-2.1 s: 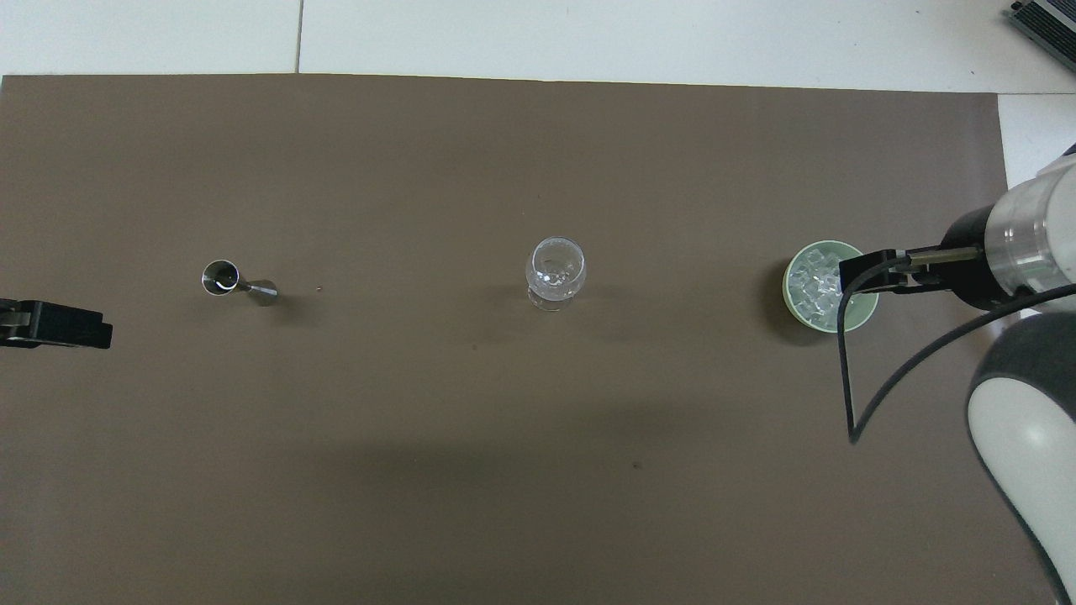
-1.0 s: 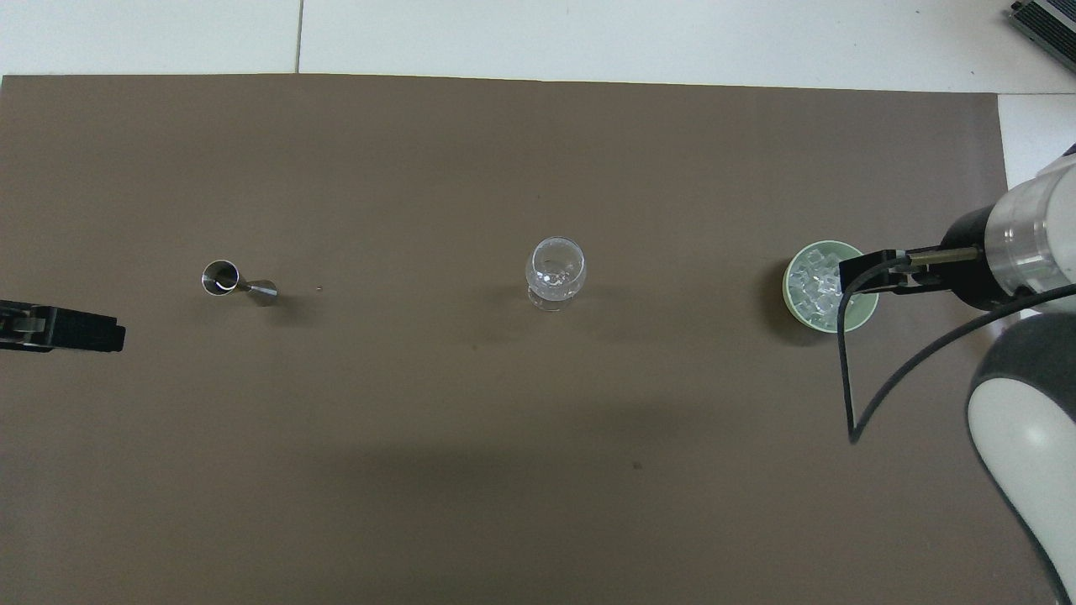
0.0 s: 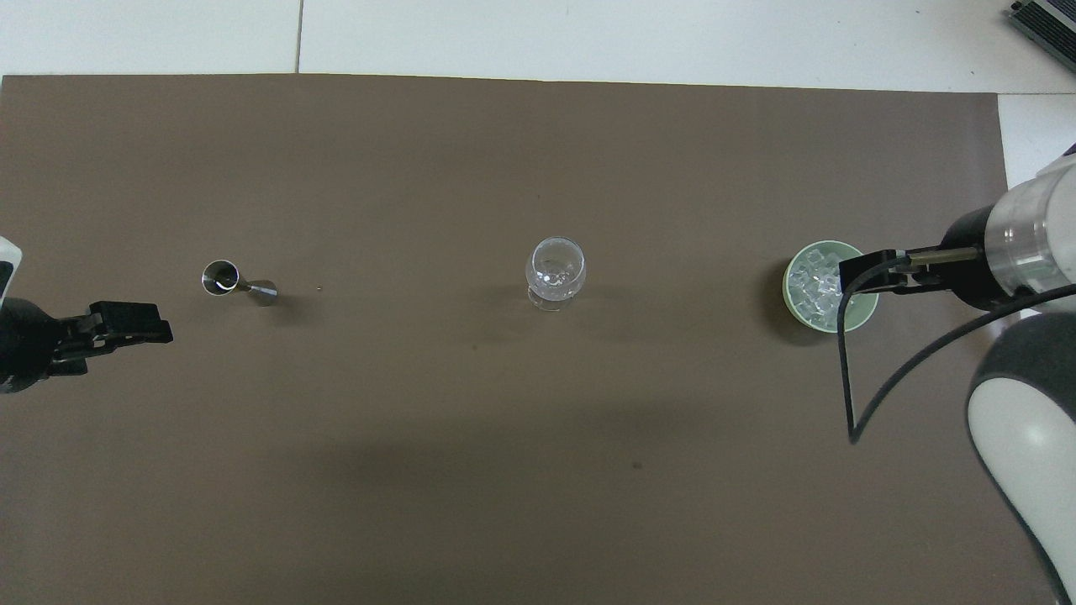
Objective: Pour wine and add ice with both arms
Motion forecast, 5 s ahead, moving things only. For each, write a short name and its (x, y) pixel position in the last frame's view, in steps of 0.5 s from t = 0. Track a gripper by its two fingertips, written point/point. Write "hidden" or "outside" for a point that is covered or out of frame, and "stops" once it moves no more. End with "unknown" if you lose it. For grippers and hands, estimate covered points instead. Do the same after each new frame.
robot's left gripper: (160, 331)/(77, 357) (176, 301)/(127, 366) (139, 271)/(129, 351) (115, 258)/(124, 333) (133, 262)/(157, 324) (152, 278)/(181, 333) (165, 285)/(202, 334) (191, 277)/(232, 318) (214, 269)/(257, 308) stops

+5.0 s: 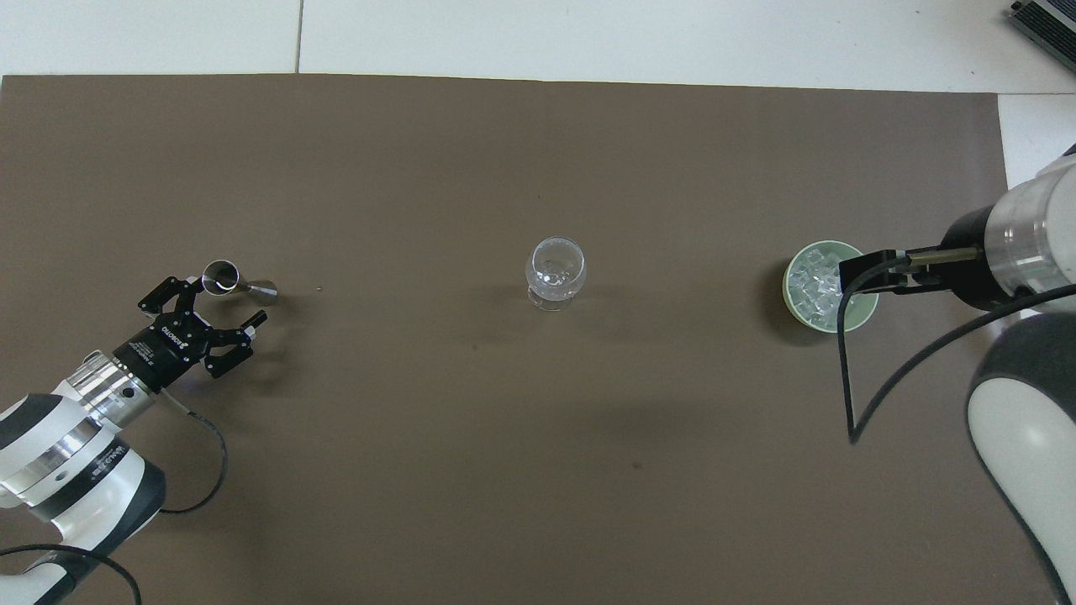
steel jigger: (239, 282) (239, 282) (239, 282) (240, 284) (237, 281) (242, 259) (285, 233) (365, 213) (391, 215) (466, 223) (500, 227)
robot's left gripper: (220, 269)/(264, 306) (241, 268)/(269, 292) (237, 269)/(263, 289) (245, 273)/(257, 283) (242, 273)/(252, 281) (248, 249)/(259, 257) (291, 218)/(303, 227) (367, 208)/(379, 217) (420, 210)/(433, 220) (466, 219)/(479, 230) (495, 221)/(508, 232)

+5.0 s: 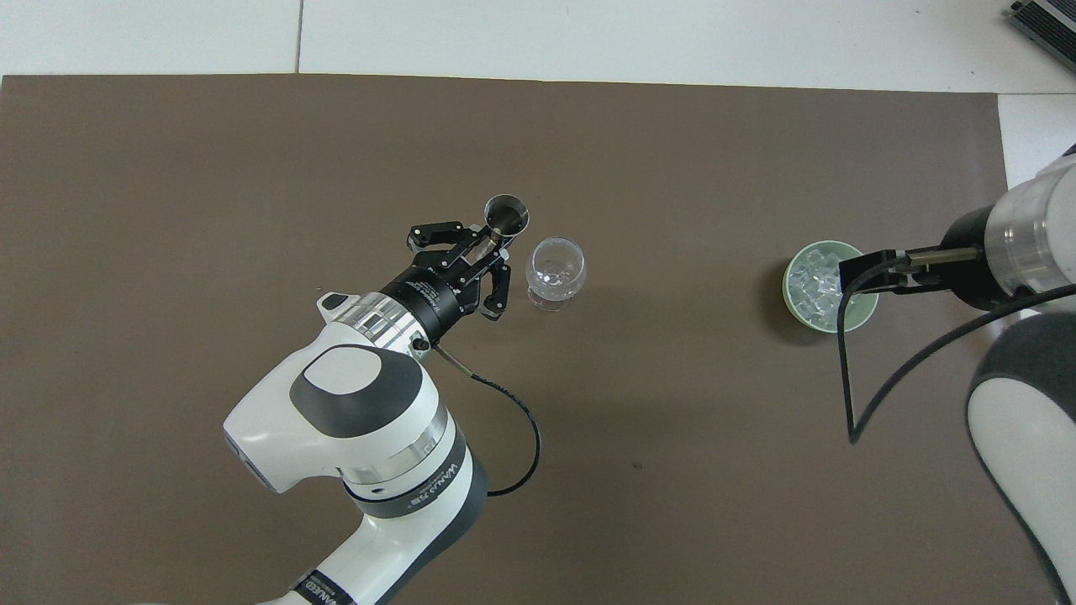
steel jigger: (499, 227) (508, 227) (514, 230) (523, 234) stops
robot's left gripper: (494, 220)/(506, 231) (506, 219)/(518, 230) (511, 214)/(522, 227) (518, 218)/(528, 232) stops

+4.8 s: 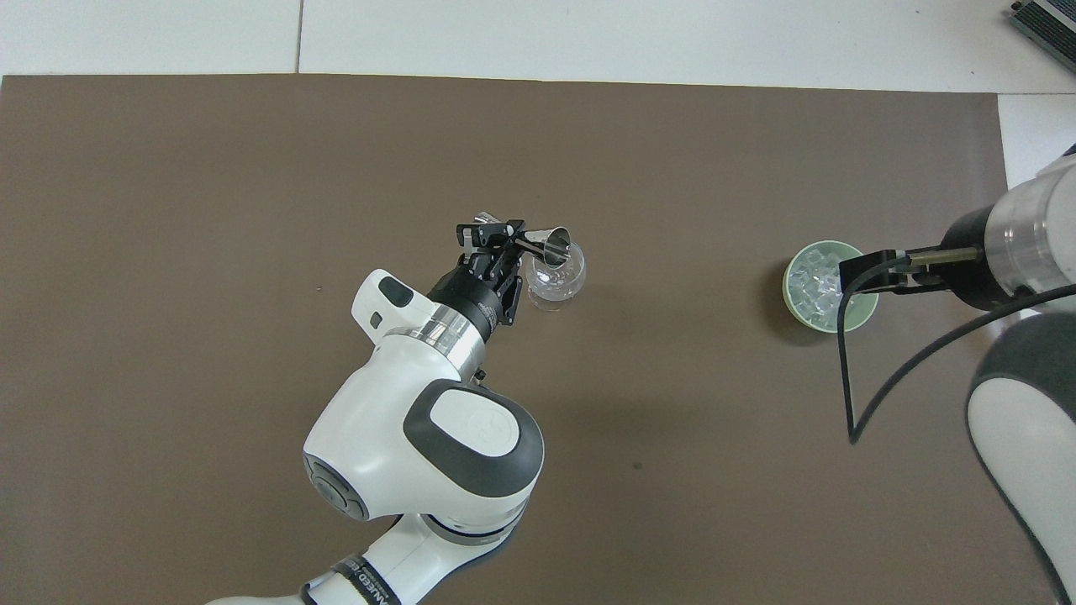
steel jigger: (526, 239) (526, 240) (525, 240) (525, 239) (523, 238) (523, 233) (523, 229) (523, 227) (520, 224) (516, 215) (514, 209)
robot's left gripper: (520, 222)/(523, 236) (520, 221)/(523, 235) (519, 221)/(521, 235) (519, 220)/(520, 234) (520, 218)/(520, 232) (520, 213)/(519, 227) (522, 209)/(520, 221) (520, 205)/(518, 218) (520, 203)/(517, 215) (515, 195)/(511, 208) (516, 188)/(513, 200)

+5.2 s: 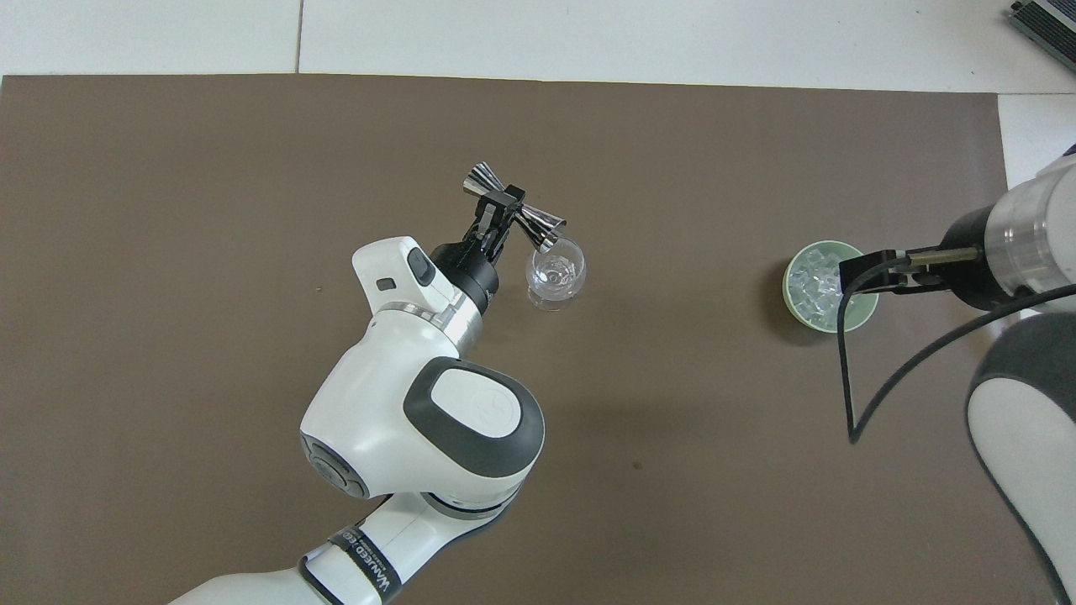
steel jigger: (514, 207) (516, 208) (516, 210) (516, 210) (516, 210) (518, 211) (515, 218) (503, 207) (464, 173) (405, 153) (351, 168)
robot's left gripper: (517, 188)/(513, 201) (518, 190)/(513, 202) (518, 192)/(513, 203) (519, 192)/(513, 203) (519, 192)/(513, 204) (520, 194)/(515, 205) (517, 202)/(513, 214) (497, 188)/(498, 202) (459, 152)/(467, 168) (402, 138)/(415, 152) (352, 147)/(365, 159)

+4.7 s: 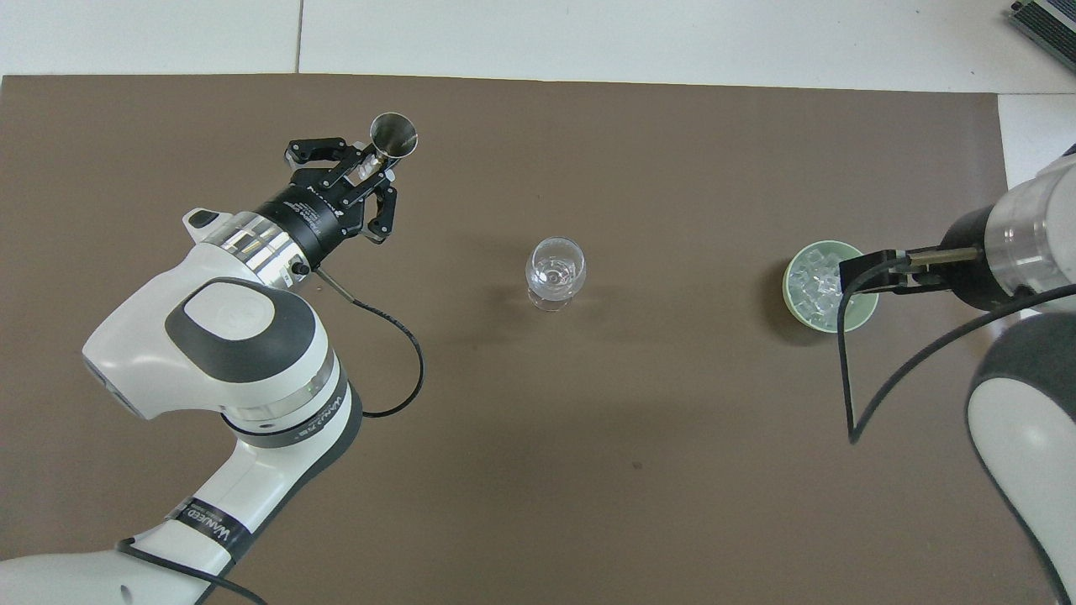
steel jigger: (383, 150) (331, 178) (287, 202) (248, 224) (215, 265) (213, 271) (223, 273) (231, 274) stops
robot's left gripper: (385, 139)/(398, 152) (333, 162)/(346, 174) (284, 199)/(295, 211) (226, 240)/(234, 253) (223, 264)/(230, 276) (224, 259)/(232, 269) (234, 261)/(242, 271) (240, 264)/(247, 274) (241, 264)/(249, 274) (239, 260)/(252, 278) (222, 255)/(254, 304)
robot's right gripper: (946, 280)/(854, 284) (946, 280)/(854, 284) (946, 280)/(854, 284) (946, 280)/(854, 284) (963, 283)/(871, 284) (960, 256)/(877, 256) (906, 268)/(837, 269) (878, 275)/(816, 275) (854, 279)/(803, 279) (851, 289)/(810, 288) (836, 289)/(822, 288)

